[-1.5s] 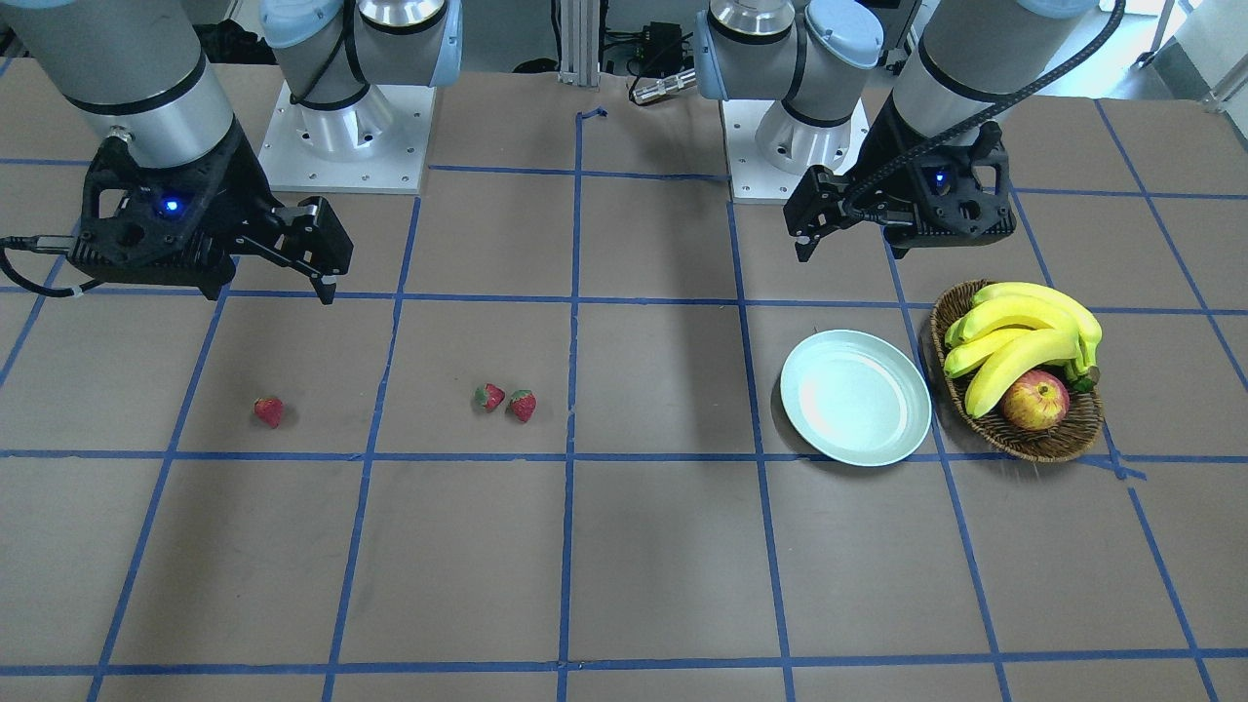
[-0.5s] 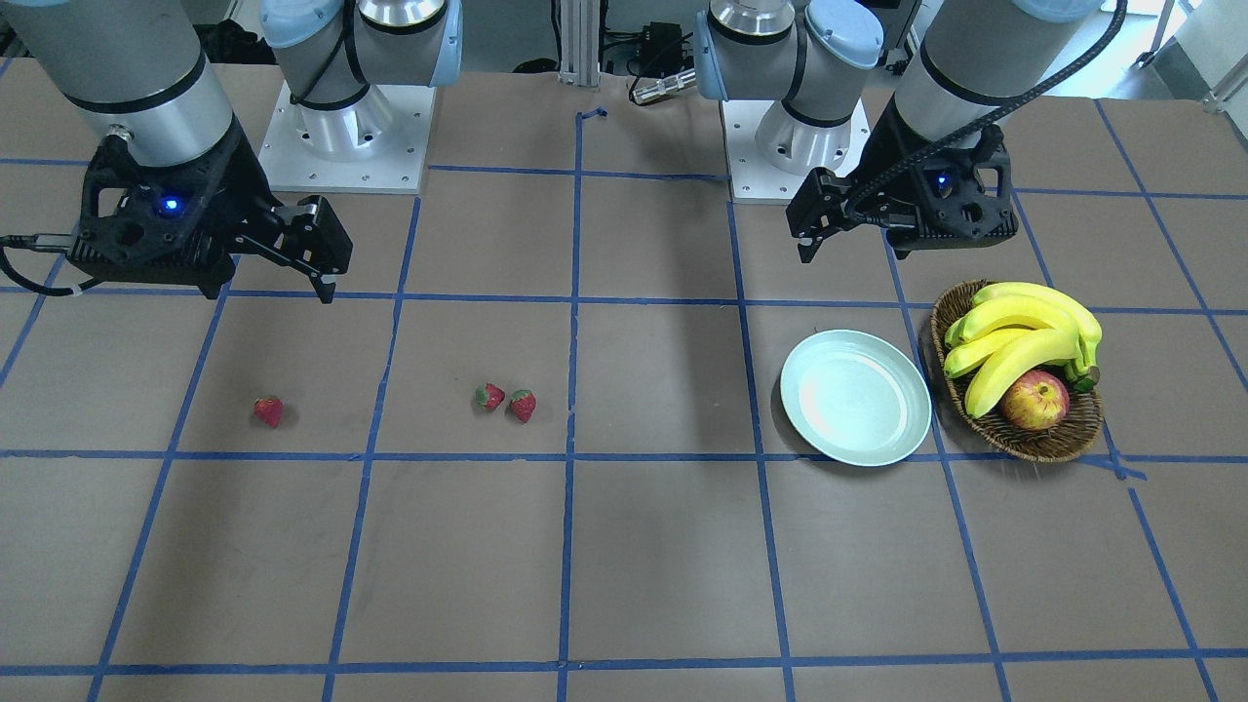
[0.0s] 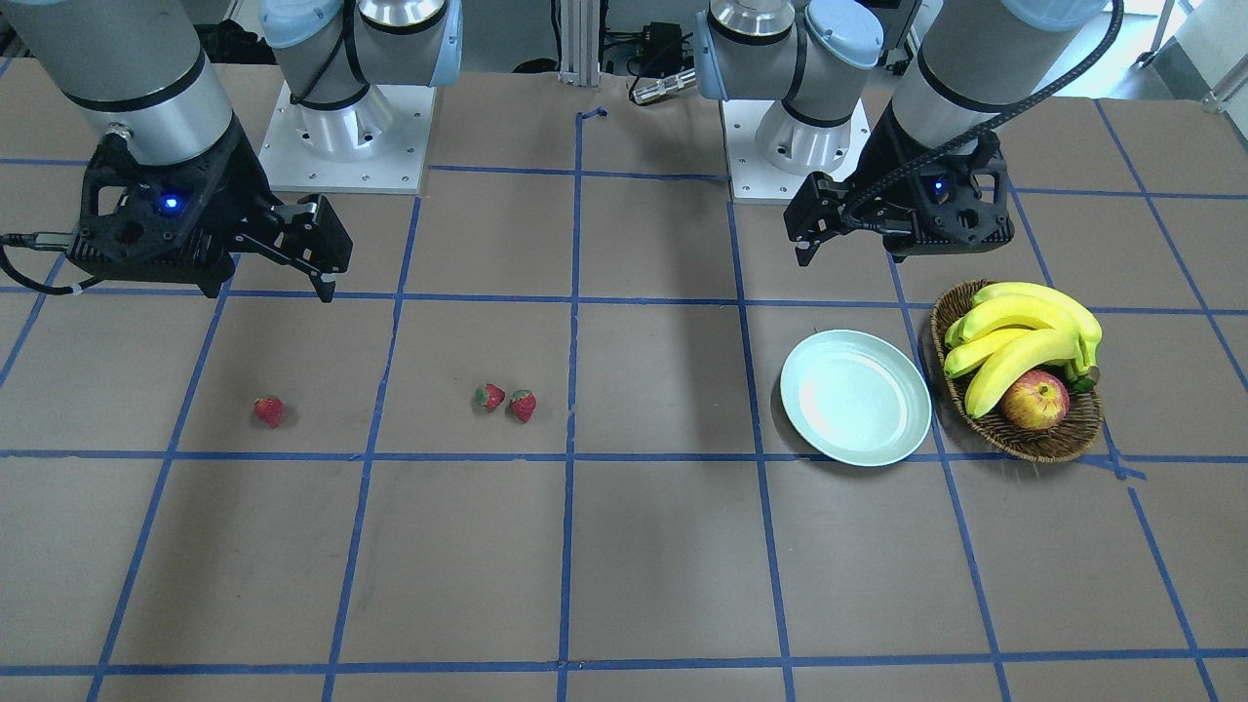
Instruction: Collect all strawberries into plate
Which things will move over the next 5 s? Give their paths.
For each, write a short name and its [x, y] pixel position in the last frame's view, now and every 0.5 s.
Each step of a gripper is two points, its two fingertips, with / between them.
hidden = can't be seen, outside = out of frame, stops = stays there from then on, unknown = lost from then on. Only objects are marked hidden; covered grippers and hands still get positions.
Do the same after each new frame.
red strawberry: [521, 404] [521, 404] [521, 404] hidden hidden hidden hidden hidden hidden hidden [653, 406]
robot's right gripper: [327, 295]/[223, 291] [327, 297]/[222, 293] [363, 340]/[261, 339] [505, 421]/[419, 428] [555, 427]/[481, 439] [559, 414]/[496, 427] [545, 410]/[510, 417] [540, 413]/[519, 418] [596, 426]/[573, 429] [663, 423]/[641, 424] [668, 409]/[645, 411]

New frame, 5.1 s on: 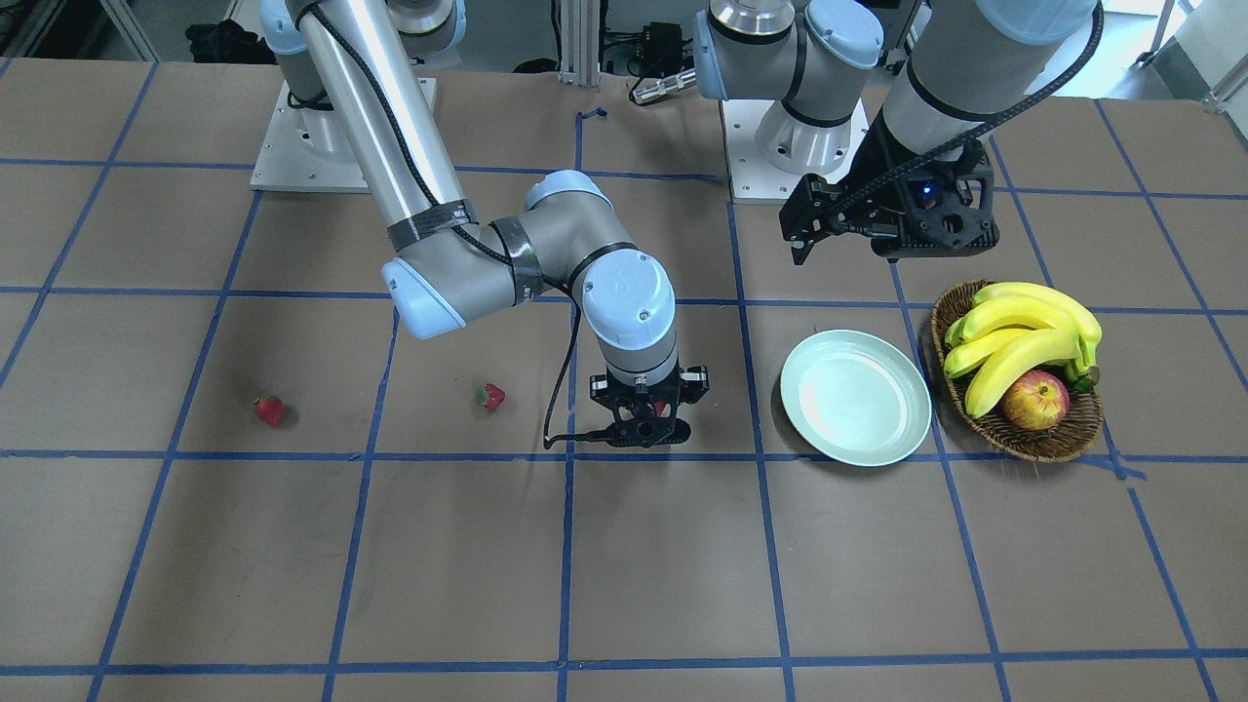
red strawberry: [489, 398] [489, 398] [489, 398] [489, 398] [492, 399] [521, 401] [598, 400] [620, 398] stops
robot's right gripper: [670, 407]/[641, 409] [666, 399]/[606, 405] [538, 405]/[487, 405] [503, 403]/[455, 399] [505, 401]/[479, 399] [520, 408]/[497, 407] [609, 400]/[586, 397] [639, 400]/[614, 398] [602, 412]/[533, 408] [448, 440]/[372, 438] [347, 442]/[269, 441]

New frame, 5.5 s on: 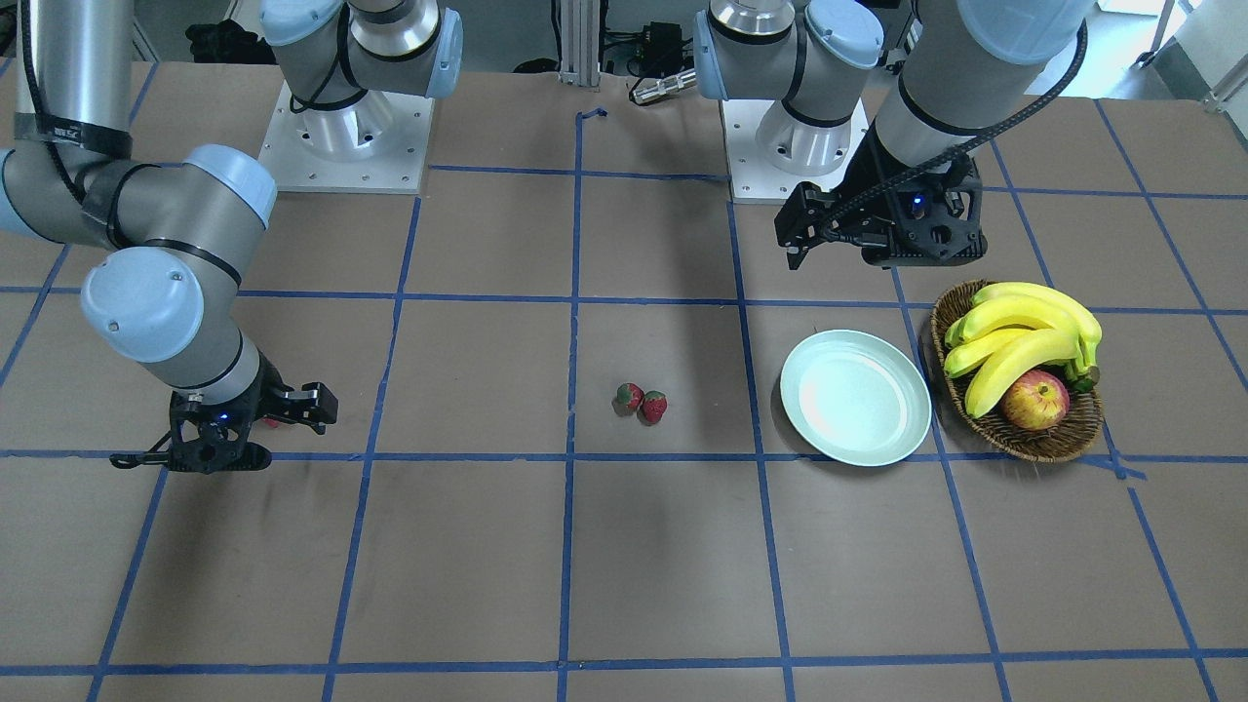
red strawberry: [269, 411] [269, 411] [269, 411] [302, 414] [429, 426] [555, 437] [631, 440] [659, 436] [679, 433] stops
robot's right gripper: [322, 428]/[250, 429] [312, 413]/[249, 415] [292, 410]/[262, 411] [281, 416]/[255, 417] [398, 424]/[372, 425] [588, 436]/[563, 436] [656, 436]/[631, 436] [686, 428]/[663, 429] [695, 419]/[661, 421] [687, 406]/[616, 411] [584, 392]/[501, 390]

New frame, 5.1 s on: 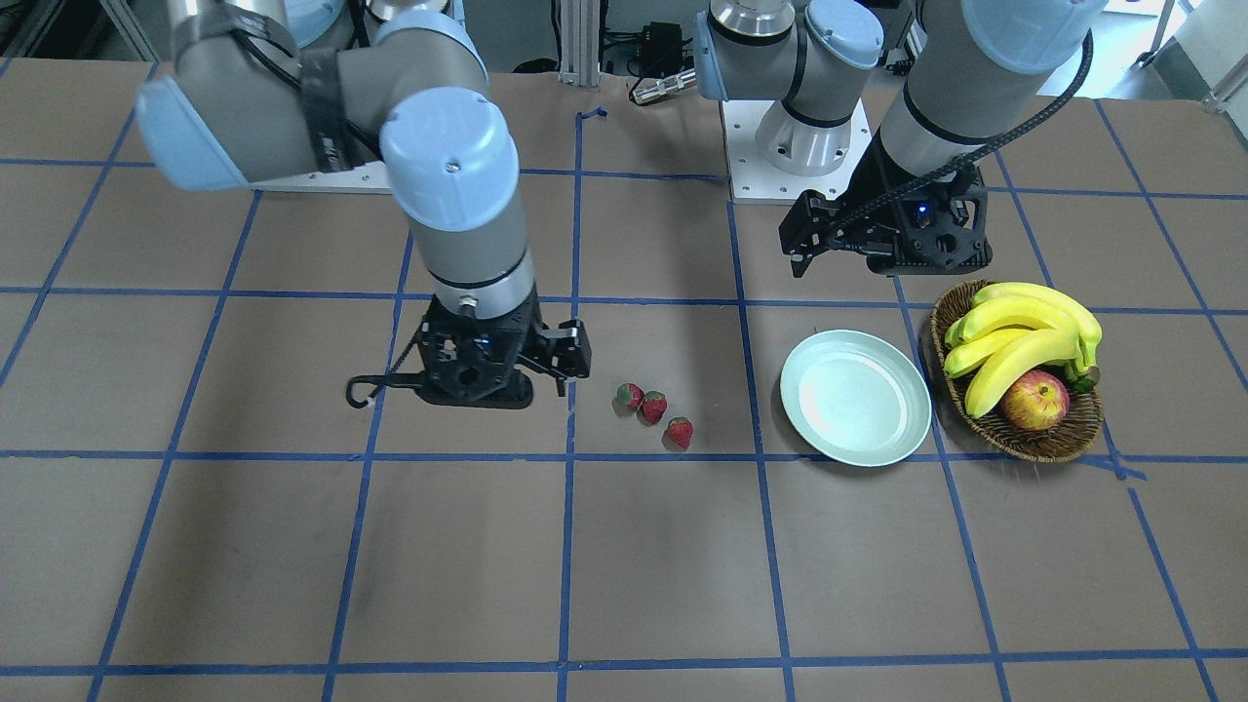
red strawberry: [679, 433] [679, 433] [679, 433] hidden hidden hidden hidden [679, 433] [706, 441] [794, 432] [872, 413]
robot's left gripper: [884, 271]/[800, 272] [872, 322]/[790, 325] [809, 389]/[739, 404] [749, 421]/[686, 442] [724, 437]/[665, 459] [716, 437]/[660, 459] [709, 430]/[657, 452] [681, 427]/[659, 438] [689, 439]/[669, 449] [814, 428]/[792, 438] [899, 401]/[877, 408]
robot's right gripper: [562, 388]/[478, 384] [446, 338]/[352, 323] [414, 321]/[316, 307] [408, 320]/[307, 311] [389, 323]/[286, 312] [353, 328]/[250, 314] [352, 326]/[249, 313] [351, 326]/[248, 312] [349, 326]/[246, 312] [349, 335]/[245, 321] [349, 344]/[244, 331]

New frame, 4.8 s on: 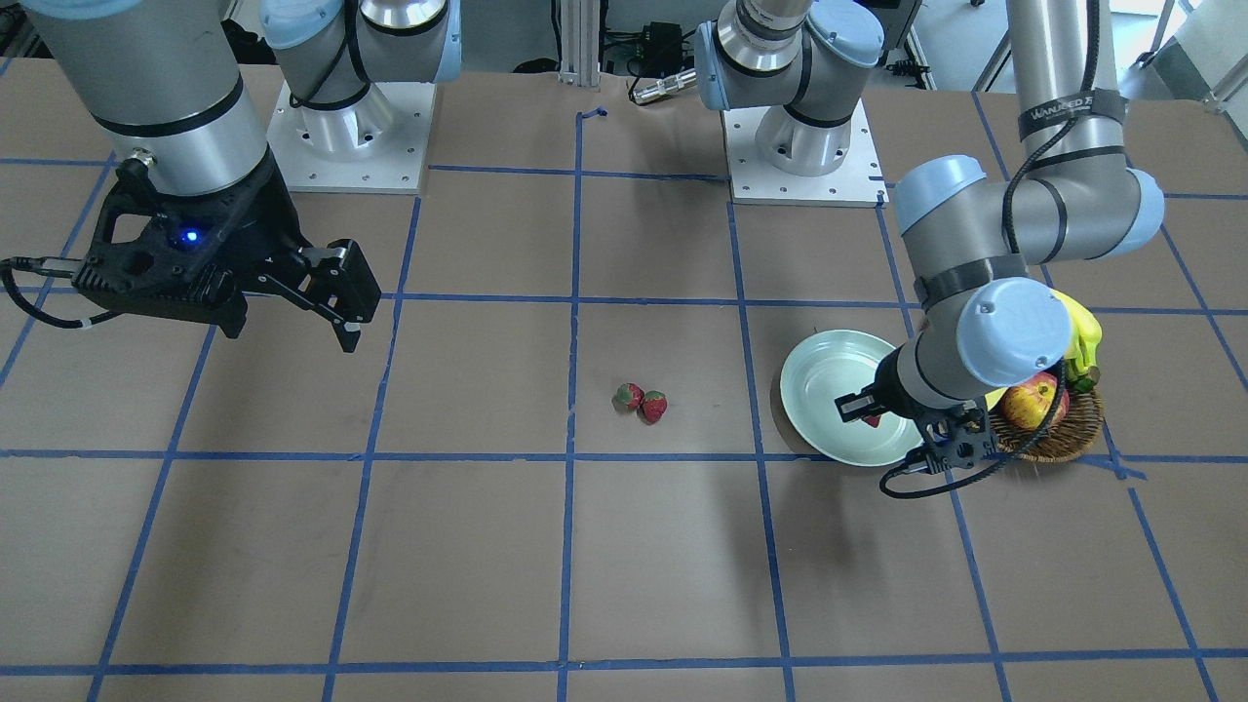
red strawberry: [872, 413] hidden [874, 415] [869, 431] [866, 443] stops
robot's left gripper: [873, 407]/[851, 416] [900, 392]/[876, 400] [916, 391]/[862, 407] [845, 413]/[780, 423] [731, 422]/[663, 425] [700, 418]/[636, 418] [682, 418]/[641, 419] [674, 416]/[647, 417] [680, 410]/[643, 412] [672, 413]/[651, 415] [736, 438]/[714, 441]

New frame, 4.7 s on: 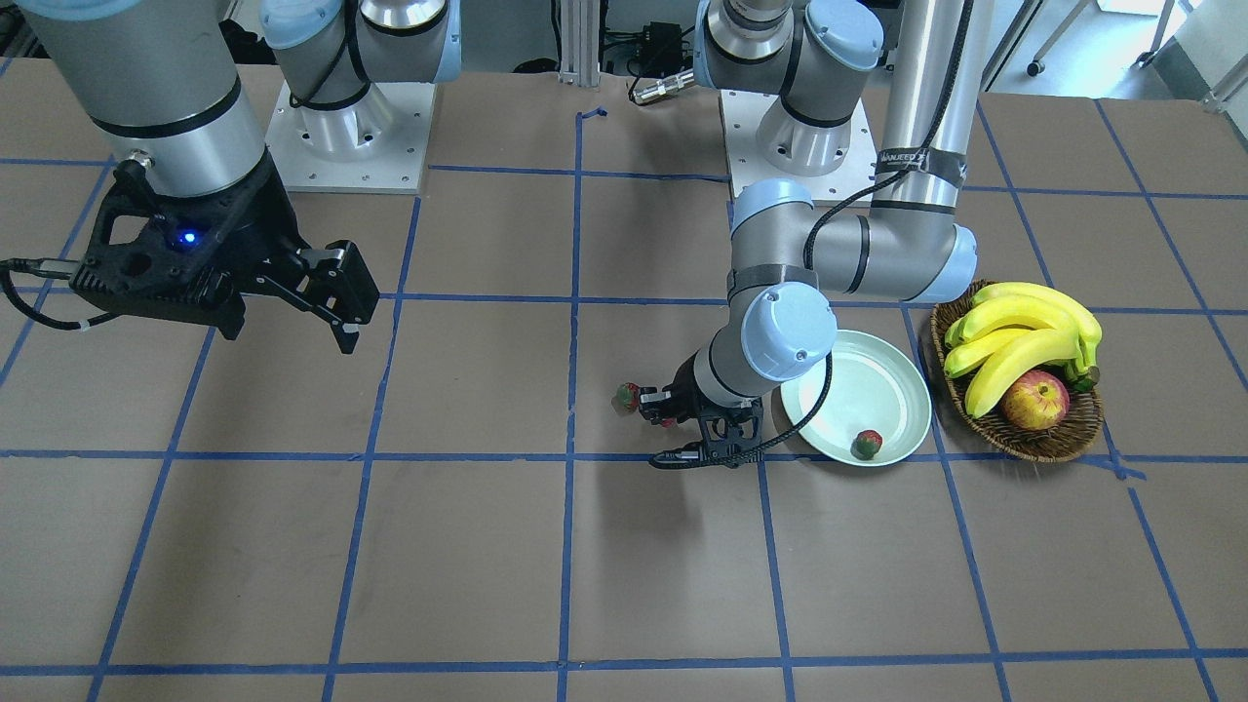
red strawberry: [667, 413] hidden hidden hidden hidden hidden [860, 355] stops
robot's left gripper: [677, 419]/[656, 420] [789, 440]/[766, 442] [886, 405]/[864, 405] [890, 391]/[861, 392] [885, 400]/[820, 405] [753, 416]/[686, 422] [678, 417]/[611, 414] [655, 411]/[590, 404] [653, 407]/[593, 400] [632, 407]/[609, 404] [665, 422]/[641, 421]

